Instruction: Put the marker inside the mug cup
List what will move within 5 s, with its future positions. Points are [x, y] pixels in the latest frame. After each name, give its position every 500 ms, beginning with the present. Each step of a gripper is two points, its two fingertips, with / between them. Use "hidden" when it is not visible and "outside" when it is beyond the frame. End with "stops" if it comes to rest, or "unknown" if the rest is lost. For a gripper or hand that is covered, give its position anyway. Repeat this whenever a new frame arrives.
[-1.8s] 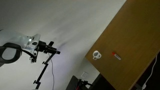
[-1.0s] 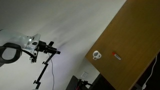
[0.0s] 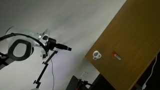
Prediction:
gripper: [71, 49]/[67, 49] [79, 48]/[73, 50] [86, 45]/[79, 50] [91, 44]/[84, 49] [95, 44]/[88, 49] [97, 45]/[89, 49] [99, 46]/[91, 50] [105, 47]/[98, 51] [108, 49]/[102, 54] [112, 49]/[106, 54] [115, 50]/[109, 55]

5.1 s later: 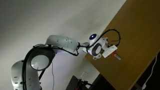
white marker with red cap: [116, 56] [116, 56] [116, 56] [116, 56] [116, 56] [117, 55] [117, 53] [115, 50] [111, 48] [106, 49] [104, 50]
gripper: [115, 51]/[109, 56] [116, 52]/[110, 56] [118, 51]/[112, 56] [119, 52]/[113, 56] [118, 53]/[114, 56] [118, 53]/[116, 54] [118, 52]/[116, 53] [118, 48]/[116, 49] [111, 46]/[109, 47] [107, 47]/[105, 48] [104, 49]/[102, 49]

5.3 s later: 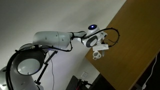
white marker with red cap: [103, 50] [102, 52] [102, 54] [101, 54] [100, 54] [99, 54] [99, 53] [98, 51] [97, 50] [96, 50] [93, 50]
gripper: [104, 49]/[102, 49] [104, 51]/[102, 51] [103, 53]/[101, 53] [103, 52]/[101, 52] [102, 53]/[100, 53] [101, 53]/[99, 53] [101, 50]/[100, 51] [99, 48]/[97, 49] [99, 49]/[97, 50] [96, 47]/[94, 48] [93, 48]/[91, 49]

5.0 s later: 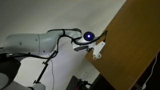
white marker with red cap: [93, 50] [91, 50] [90, 48] [89, 48] [90, 51] [90, 51] [90, 51] [91, 51] [92, 52] [94, 52] [95, 53]
gripper: [93, 48]/[91, 49] [91, 46]/[90, 48] [88, 46]/[87, 48] [87, 44]/[86, 46] [88, 49]/[87, 51] [88, 49]/[87, 51] [88, 49]/[88, 51] [90, 49]/[89, 51] [91, 50]/[91, 51] [92, 50]/[91, 52] [93, 48]/[90, 53]

